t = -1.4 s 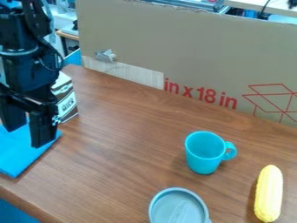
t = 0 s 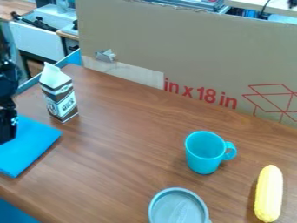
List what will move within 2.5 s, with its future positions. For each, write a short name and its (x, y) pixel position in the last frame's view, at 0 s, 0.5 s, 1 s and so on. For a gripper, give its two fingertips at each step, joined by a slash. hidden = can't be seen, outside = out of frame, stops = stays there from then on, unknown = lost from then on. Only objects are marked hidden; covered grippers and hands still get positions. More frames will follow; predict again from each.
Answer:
blue folded cloth: (14, 144) (17, 145) (19, 146) (40, 154) (73, 167) (100, 177)
black robot gripper: (0, 127)/(5, 141) (0, 136)/(12, 149) (0, 146)/(18, 157) (23, 155)/(45, 166) (61, 163)/(85, 175) (91, 170)/(116, 183)

